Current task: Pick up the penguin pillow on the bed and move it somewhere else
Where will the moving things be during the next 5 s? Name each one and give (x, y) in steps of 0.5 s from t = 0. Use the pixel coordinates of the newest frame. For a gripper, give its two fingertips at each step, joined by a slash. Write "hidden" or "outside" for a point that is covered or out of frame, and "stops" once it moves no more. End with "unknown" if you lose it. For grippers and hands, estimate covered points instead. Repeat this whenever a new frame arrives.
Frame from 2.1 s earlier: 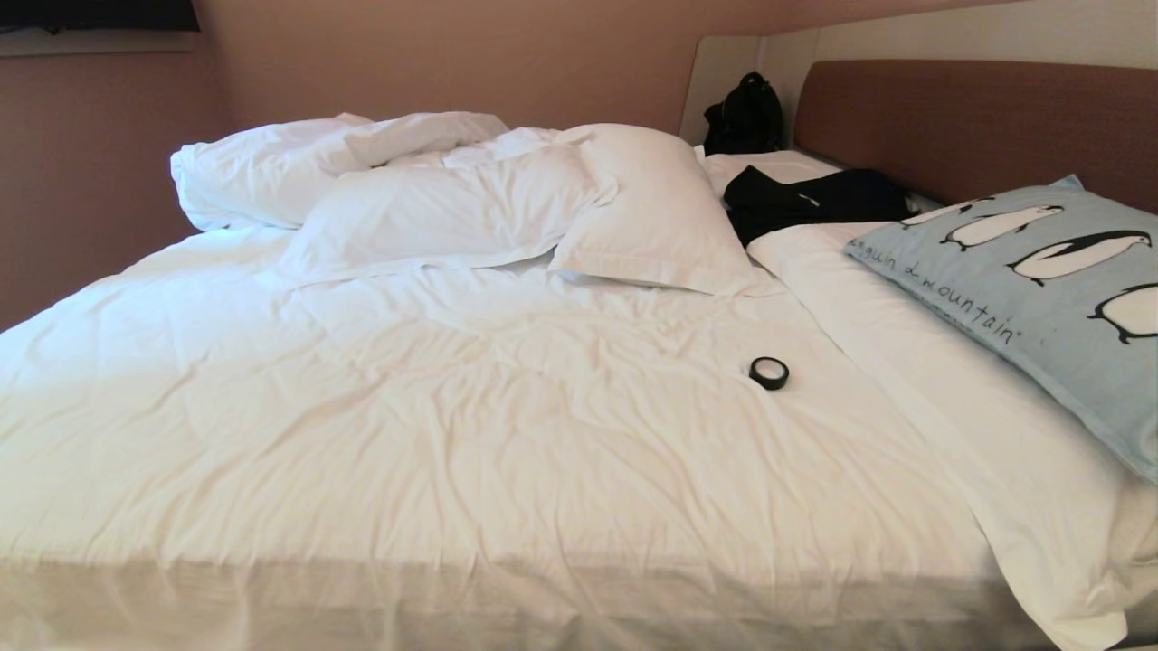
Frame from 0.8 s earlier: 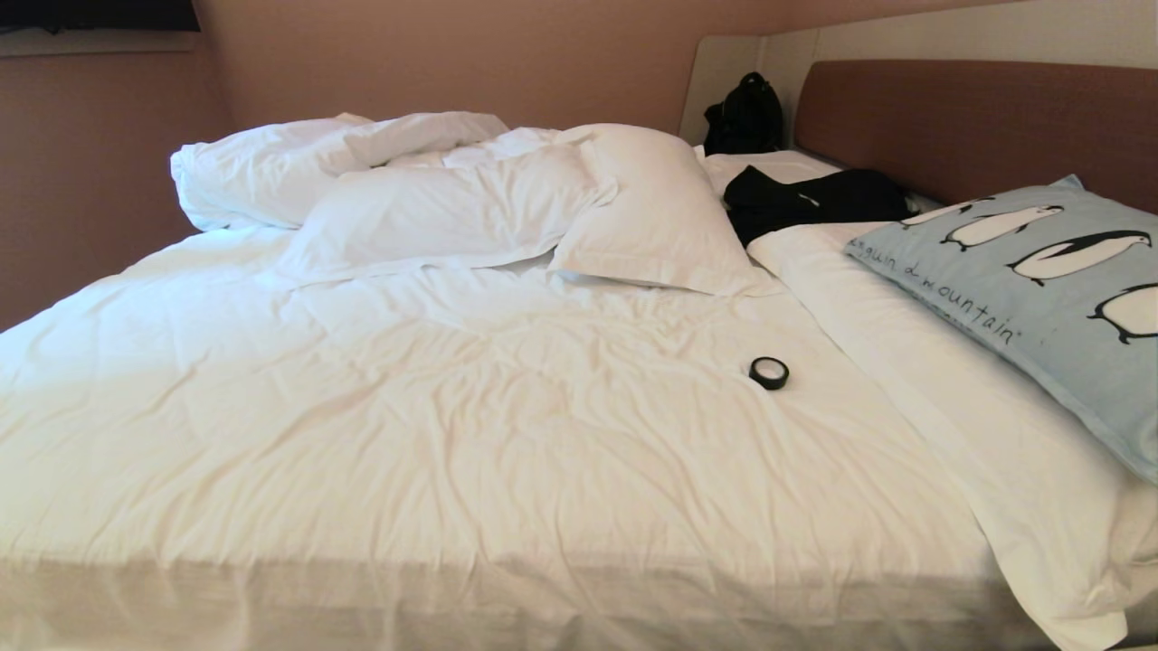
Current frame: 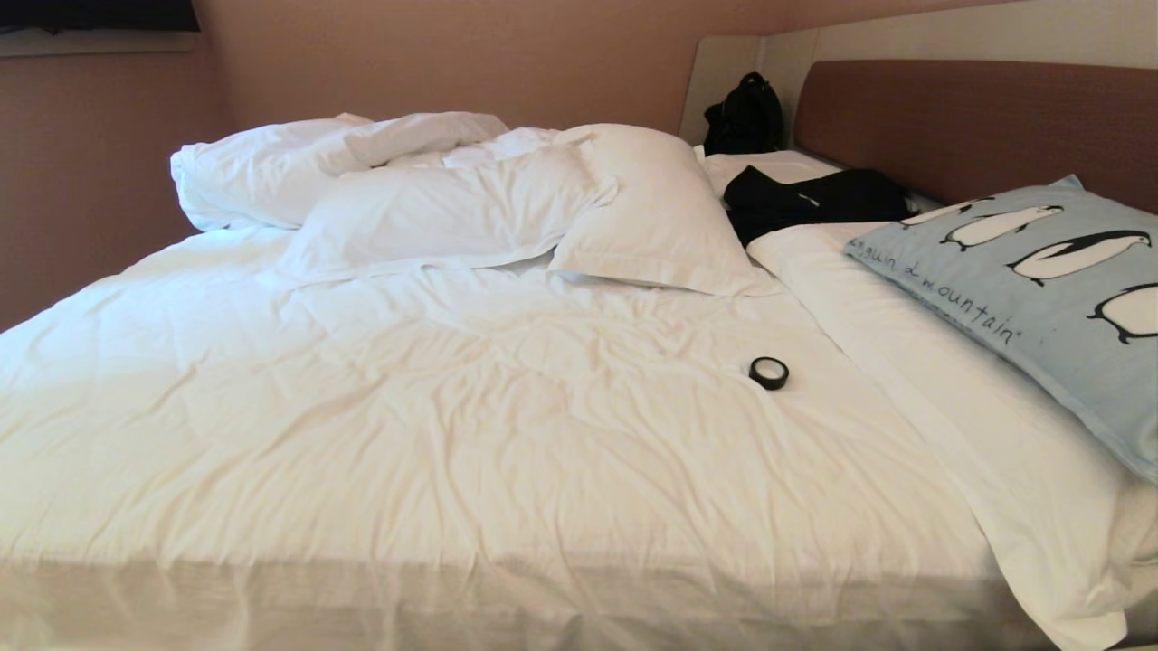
robot's right gripper: outside (1108, 374)/outside (1083, 218)/outside (1153, 167)/outside outside outside (1101, 197)/outside (1136, 220)/outside (1141, 236)/outside (1077, 293)/outside (1048, 335)/(1153, 355)

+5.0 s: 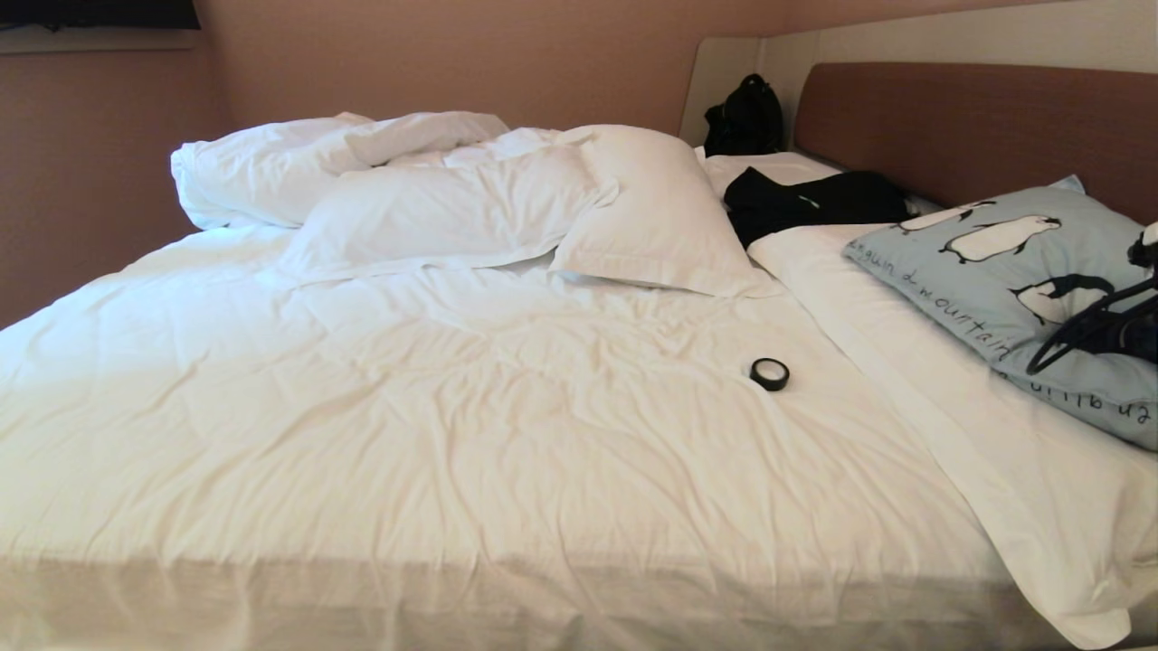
blue penguin pillow: (1077, 309) (1075, 311) (1076, 309) (1078, 304) (1083, 296) (1074, 287) (1062, 279) (1026, 285) (1010, 287) (1003, 260) (999, 234)
robot's right gripper: (1048, 335)/(1153, 355) (1051, 346)/(1136, 362) (1072, 344)/(1120, 353) (1086, 316)/(1127, 326) (1130, 264)/(1134, 265) outside outside outside outside outside outside

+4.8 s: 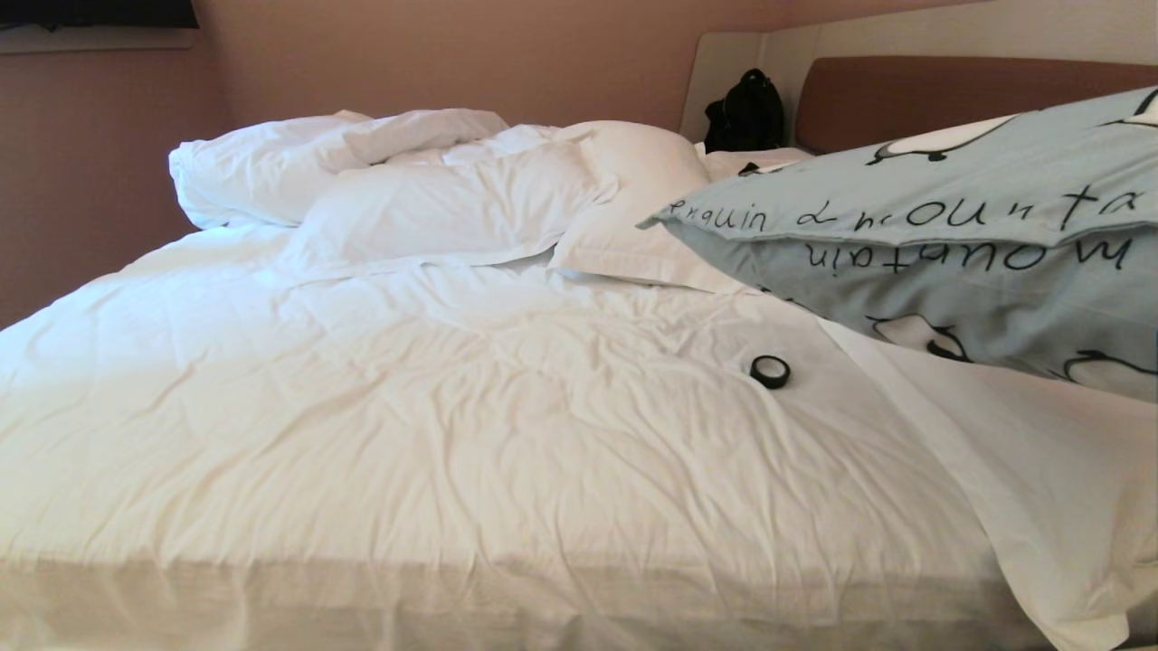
blue penguin pillow: (999, 235) (1000, 233) (1000, 232) (999, 234) (1010, 248) (1004, 250) (997, 253) stops

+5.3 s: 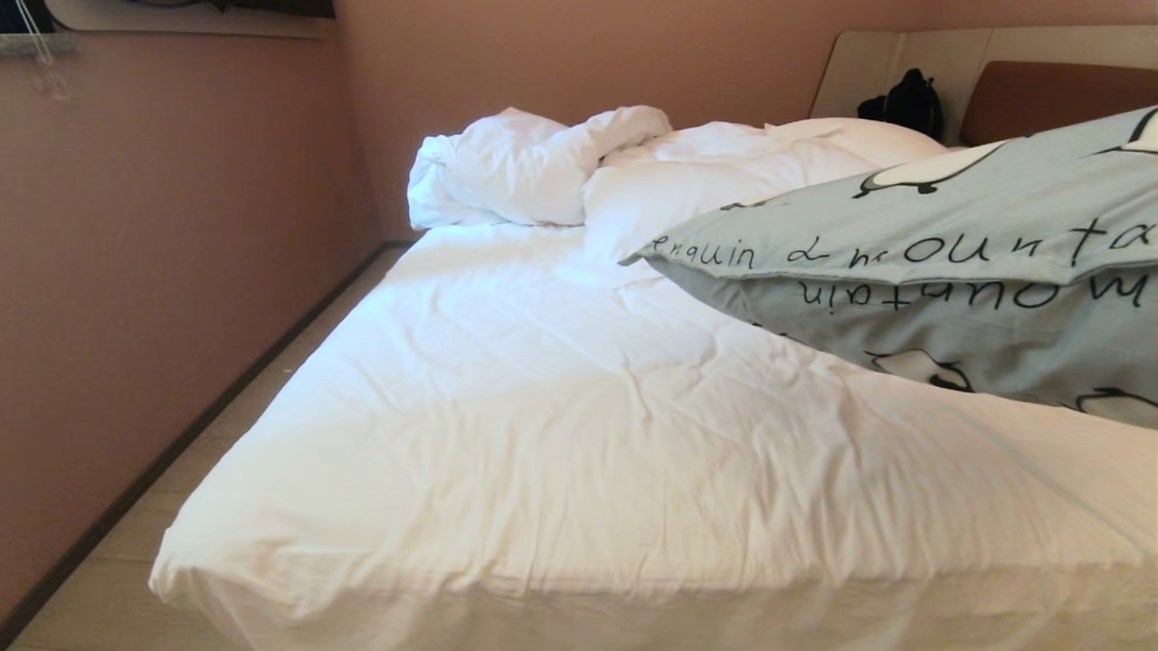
blue penguin pillow: (991, 262) (986, 270) (981, 275) (974, 280) (955, 271) (932, 257) (905, 247) (858, 236) (815, 242) (806, 258) (800, 279)
robot's right gripper: outside outside outside outside outside outside (1066, 60)/(1066, 60) (916, 76)/(916, 76) (815, 110)/(815, 111) (822, 132)/(823, 132) (804, 159)/(804, 159)

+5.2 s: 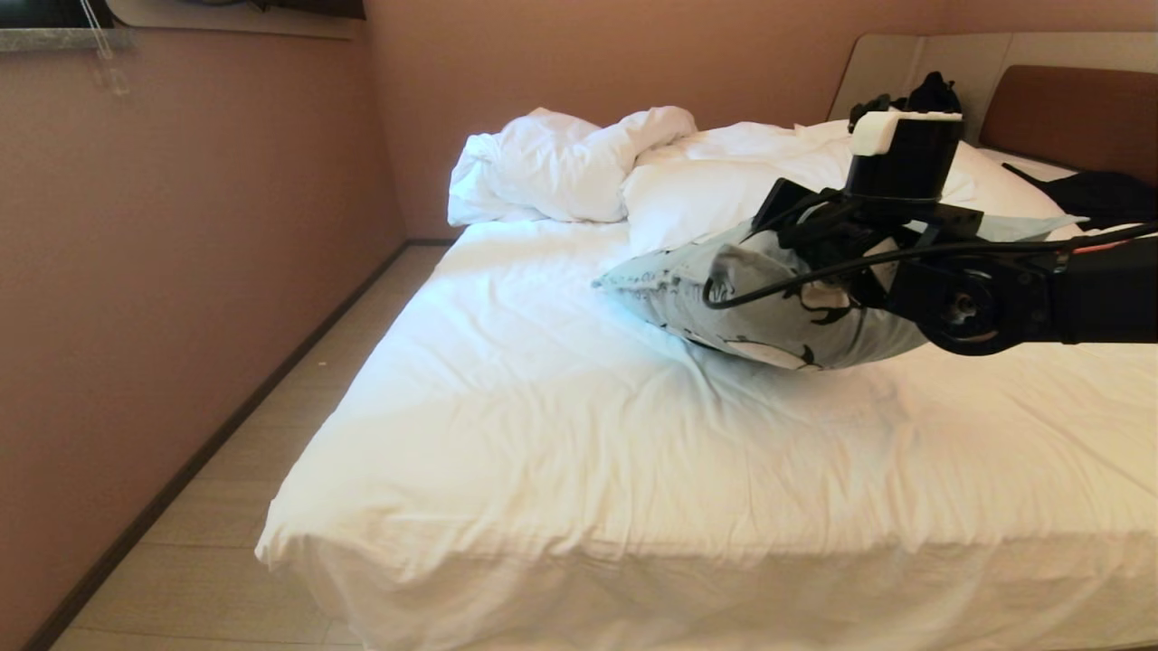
blue penguin pillow: (794, 288) (783, 310) (780, 327) (782, 335) (782, 342) (784, 348) (785, 354) (787, 360) stops
robot's right gripper: (786, 176)/(787, 176) (757, 234)/(757, 234) (752, 261)/(752, 261) (748, 278)/(748, 278) (736, 295)/(736, 294) (734, 304)/(734, 304) (730, 304)/(739, 302) (718, 296)/(770, 288) (724, 277)/(796, 263) (740, 269)/(825, 250) (758, 245)/(849, 226)

